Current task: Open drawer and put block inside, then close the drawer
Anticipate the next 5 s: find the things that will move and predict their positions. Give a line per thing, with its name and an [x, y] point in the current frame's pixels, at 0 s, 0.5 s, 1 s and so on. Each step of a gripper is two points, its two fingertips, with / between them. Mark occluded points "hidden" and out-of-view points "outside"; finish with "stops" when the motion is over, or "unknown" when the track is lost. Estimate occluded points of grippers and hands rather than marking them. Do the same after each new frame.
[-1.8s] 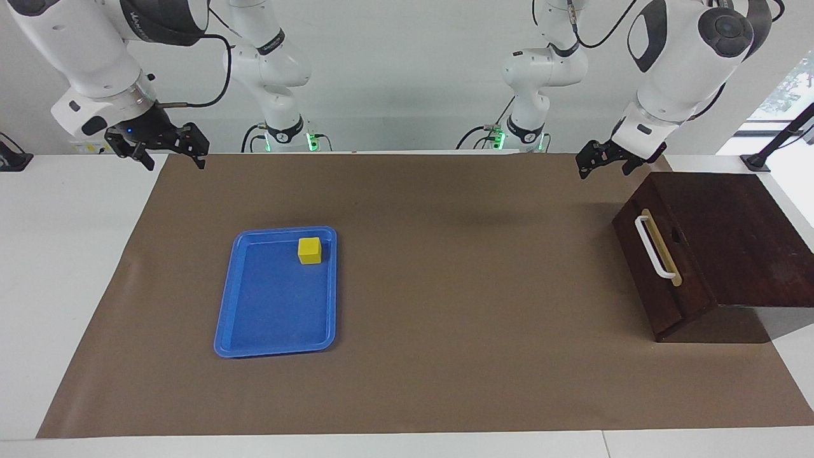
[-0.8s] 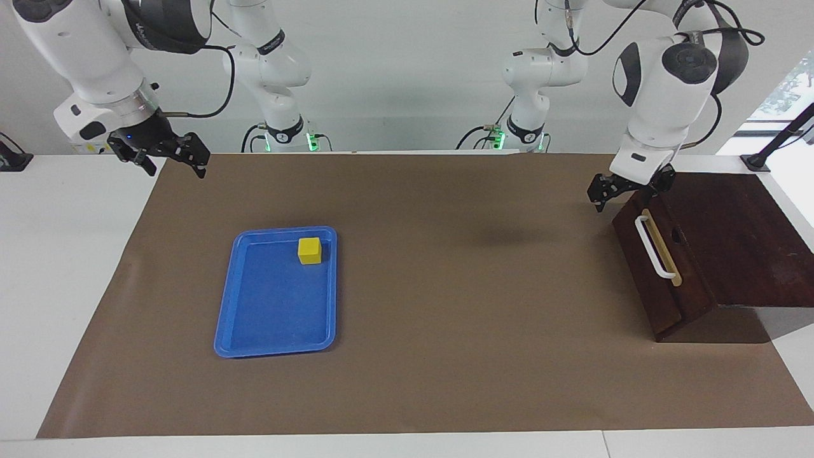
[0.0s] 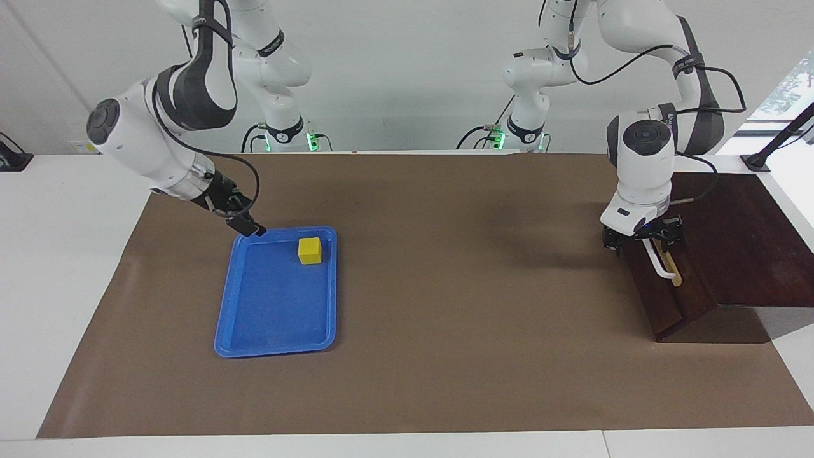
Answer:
yellow block: [309, 251] [309, 251] [309, 251] [309, 251] [309, 251] [309, 251] [309, 250] [308, 252] [322, 247] [370, 239] [406, 237]
wooden drawer with white handle: [716, 251] [713, 251] [674, 251] [660, 251] stops
robot's left gripper: [620, 252]/[663, 248] [614, 262]/[655, 259] [567, 267]/[606, 262] [555, 266]/[593, 260] [560, 249]/[599, 239] [535, 208]/[563, 187] [512, 198]/[520, 169] [512, 223]/[507, 191] [501, 235]/[493, 203] [484, 243]/[473, 212] [450, 242]/[438, 214]
robot's right gripper: [247, 204]/[261, 230] [289, 225]/[293, 254] [298, 238]/[301, 268] [300, 237]/[303, 268] [302, 235]/[306, 265] [303, 235]/[307, 265] [309, 240]/[312, 260] [309, 243]/[312, 260] [318, 242]/[322, 259] [366, 228]/[369, 246] [417, 227]/[418, 245]

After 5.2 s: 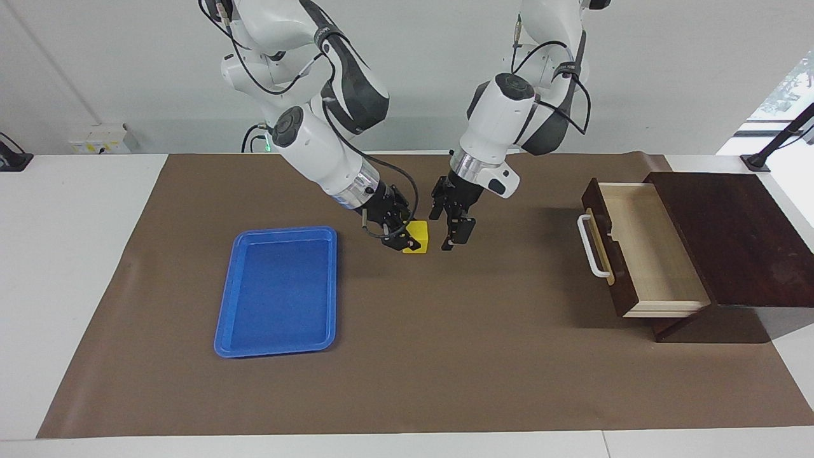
yellow block: [415, 237] [413, 238] [412, 238] [412, 238] [418, 236] [490, 229] [628, 217] [647, 226] [651, 246] [652, 246] [665, 246]
wooden drawer with white handle: [658, 251] [658, 251] [658, 251] [658, 251] [658, 251] [658, 251] [658, 251] [658, 251] [658, 251] [658, 251] [680, 249]
robot's left gripper: [447, 249]/[434, 221] [445, 256]/[430, 228] [426, 257]/[415, 229] [423, 258]/[416, 240] [422, 256]/[415, 239] [491, 254]/[483, 233] [652, 235]/[636, 215] [652, 247]/[640, 228] [653, 248]/[637, 217] [600, 252]/[593, 220] [634, 255]/[626, 224]
robot's right gripper: [416, 228]/[417, 246] [413, 229]/[414, 248] [414, 229]/[414, 248] [414, 228]/[414, 248] [412, 225]/[412, 251] [401, 223]/[399, 257] [341, 228]/[338, 264] [272, 208]/[279, 241] [216, 193]/[241, 214] [169, 172]/[213, 174] [156, 155]/[204, 151]

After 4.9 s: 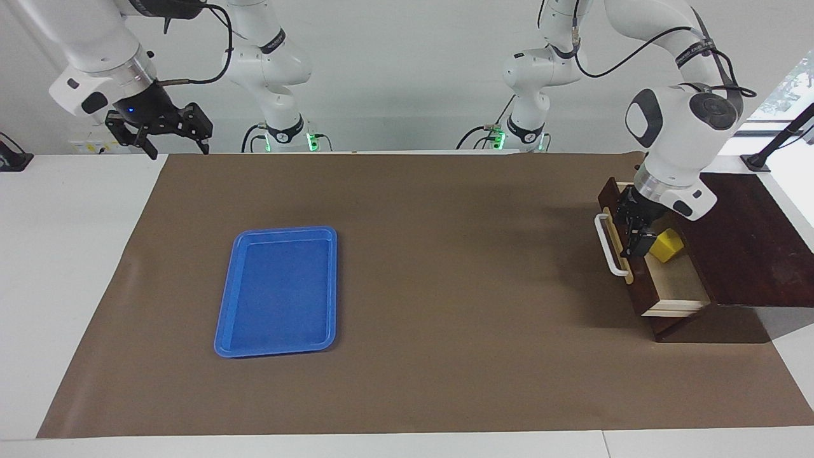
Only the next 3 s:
wooden drawer with white handle: [675, 249] [715, 249] stops
robot's left gripper: [626, 255]/[618, 224] [666, 248]/[660, 218] [629, 221]/[640, 194] [593, 171]/[628, 158] [582, 181]/[621, 175] [581, 176]/[621, 171] [582, 173]/[623, 168]
robot's right gripper: [156, 156]/[204, 151] [151, 160]/[199, 157] [150, 172]/[197, 172] [158, 174]/[205, 173] stops

